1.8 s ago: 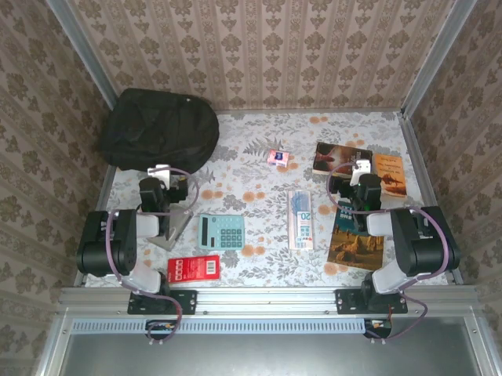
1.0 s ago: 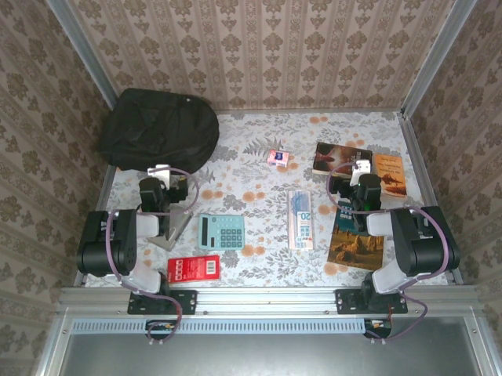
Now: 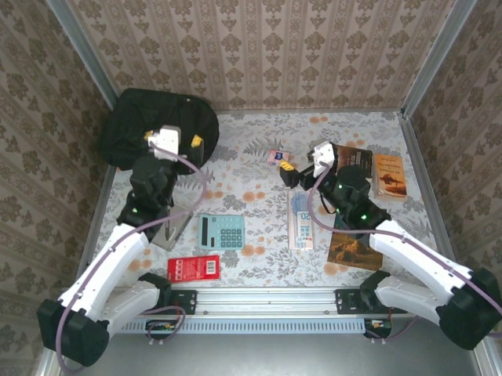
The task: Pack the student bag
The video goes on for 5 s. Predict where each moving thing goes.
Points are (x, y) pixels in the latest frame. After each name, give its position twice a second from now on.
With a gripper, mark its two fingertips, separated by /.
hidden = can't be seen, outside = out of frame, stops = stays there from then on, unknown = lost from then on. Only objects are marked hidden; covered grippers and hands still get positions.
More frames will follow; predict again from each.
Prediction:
black backpack: (159, 131) (159, 131) (160, 131) (166, 132) (172, 134) (182, 137) (205, 148) (228, 159) (246, 178) (254, 193) (254, 193)
small pink packet: (278, 157) (278, 157) (278, 157) (278, 157) (278, 157) (278, 157) hidden hidden hidden (288, 145) (288, 145)
robot's left gripper: (159, 133)/(194, 137) (174, 129)/(203, 126) (202, 128)/(218, 125) (215, 127)/(222, 126) (224, 131)/(224, 131) (230, 136)/(230, 136) (254, 146)/(254, 146) (280, 165)/(280, 165) (293, 217)/(293, 217) (276, 212)/(285, 226) (272, 187)/(284, 191)
robot's right gripper: (284, 159)/(313, 143) (304, 143)/(332, 144) (295, 174)/(322, 179) (293, 180)/(314, 186) (282, 180)/(298, 186) (260, 168)/(269, 172) (292, 152)/(303, 160) (323, 142)/(339, 154) (321, 160)/(337, 171) (308, 171)/(324, 180) (305, 183)/(317, 188)

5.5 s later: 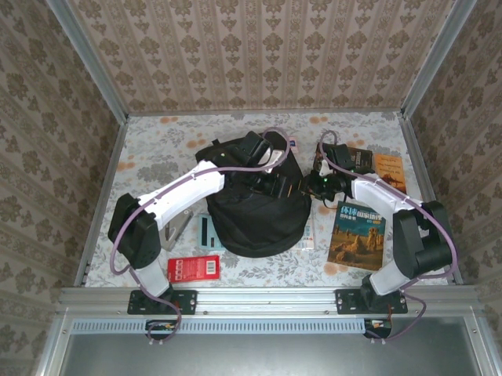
black backpack: (254, 193) (252, 193) (250, 192) (250, 192) (250, 192) (251, 193) (251, 195) (249, 195) (249, 189) (253, 179) (256, 170)
small pink packet: (288, 145) (288, 145) (288, 145) (288, 145) (288, 145) (289, 145) (289, 145) (289, 145) (292, 144) (299, 142) (305, 140)
robot's left gripper: (277, 191)/(288, 193) (278, 196)/(288, 198) (285, 196)/(296, 196) (288, 202)/(297, 201) (291, 203)/(294, 203) (290, 203)/(290, 203) (289, 204)/(289, 204) (291, 206)/(291, 206) (291, 206)/(291, 206) (292, 201)/(292, 201) (286, 199)/(286, 199)
robot's right gripper: (301, 189)/(305, 191) (301, 189)/(302, 190) (298, 187)/(298, 188) (296, 186)/(297, 187) (297, 186)/(297, 186) (296, 182)/(302, 193) (295, 174)/(302, 184) (293, 180)/(294, 180) (294, 174)/(295, 174) (299, 164)/(299, 165) (301, 159)/(301, 159)

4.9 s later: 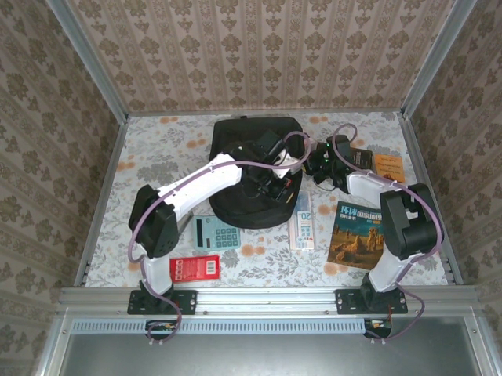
black backpack: (256, 171) (256, 167) (256, 166) (257, 168) (258, 169) (259, 169) (262, 168) (267, 168) (272, 167) (276, 167) (280, 166)
robot's left gripper: (289, 199)/(289, 199) (275, 206)/(275, 206) (275, 208)/(275, 208) (276, 207)/(276, 207) (276, 207)/(276, 207) (266, 206)/(266, 206) (254, 209)/(254, 209) (250, 211)/(250, 211) (254, 211)/(254, 211) (275, 203)/(275, 203) (285, 208)/(285, 208)
robot's right gripper: (301, 161)/(301, 162) (301, 157)/(301, 157) (304, 154)/(312, 167) (292, 177)/(301, 188) (291, 190)/(291, 191) (295, 190)/(295, 191) (300, 190)/(300, 191) (306, 190)/(307, 190) (302, 183)/(313, 192) (304, 192)/(316, 208) (291, 197)/(301, 212)

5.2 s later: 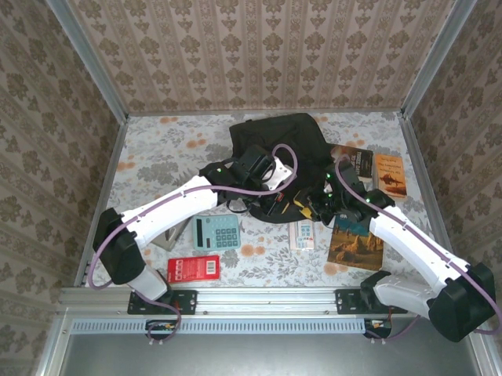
robot's left gripper: (286, 207)/(286, 207) (279, 207)/(279, 207) (267, 200)/(267, 200) (264, 196)/(264, 196) (273, 190)/(273, 190) (279, 194)/(279, 194) (294, 210)/(294, 210) (293, 208)/(293, 208) (280, 198)/(280, 198) (267, 196)/(267, 196) (254, 189)/(254, 189)
robot's right gripper: (296, 201)/(301, 209) (302, 204)/(303, 205) (302, 203)/(302, 203) (300, 198)/(301, 199) (296, 201)/(297, 202) (289, 197)/(303, 208) (309, 197)/(317, 213) (311, 209)/(311, 209) (312, 208)/(313, 209) (316, 210)/(317, 210) (317, 210)/(317, 210)

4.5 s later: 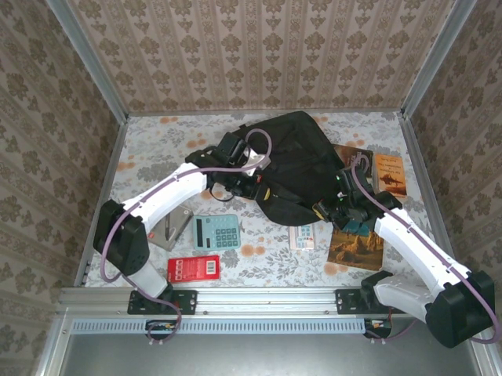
robot's left gripper: (267, 196)/(267, 196) (255, 189)/(255, 189) (247, 184)/(247, 184) (240, 176)/(240, 176) (235, 173)/(240, 173) (248, 168)/(263, 174) (281, 185)/(291, 199) (286, 188)/(297, 203) (290, 193)/(300, 208) (296, 204)/(296, 204) (288, 196)/(288, 196)
robot's right gripper: (316, 210)/(317, 210) (317, 210)/(317, 210) (317, 210)/(318, 210) (315, 208)/(316, 209) (312, 206)/(312, 206) (310, 208)/(310, 209) (310, 210)/(310, 210) (309, 213)/(309, 213) (310, 212)/(310, 212) (310, 211)/(311, 212) (321, 197)/(337, 212)

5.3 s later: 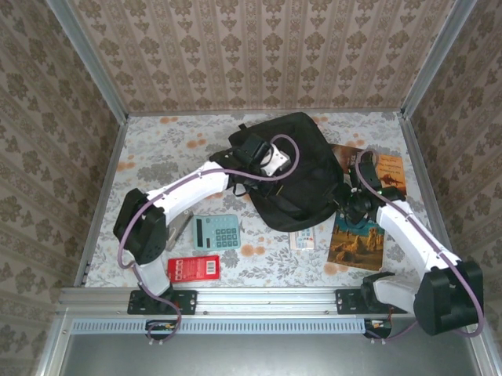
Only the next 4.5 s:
black backpack: (287, 170) (260, 164) (232, 158) (223, 154) (218, 152) (218, 151) (221, 153) (224, 154) stops
robot's left gripper: (276, 187)/(279, 188) (266, 206)/(270, 208) (225, 169)/(241, 172) (242, 165)/(258, 165) (251, 163)/(262, 162) (261, 162)/(262, 162) (256, 152)/(256, 152) (251, 152)/(262, 152) (260, 154)/(270, 153) (266, 152)/(266, 152)
robot's right gripper: (329, 198)/(344, 212) (312, 176)/(313, 177) (275, 161)/(276, 162) (265, 153)/(265, 153) (264, 154)/(264, 155) (263, 155)/(264, 155) (270, 162)/(270, 162) (273, 161)/(273, 161) stops

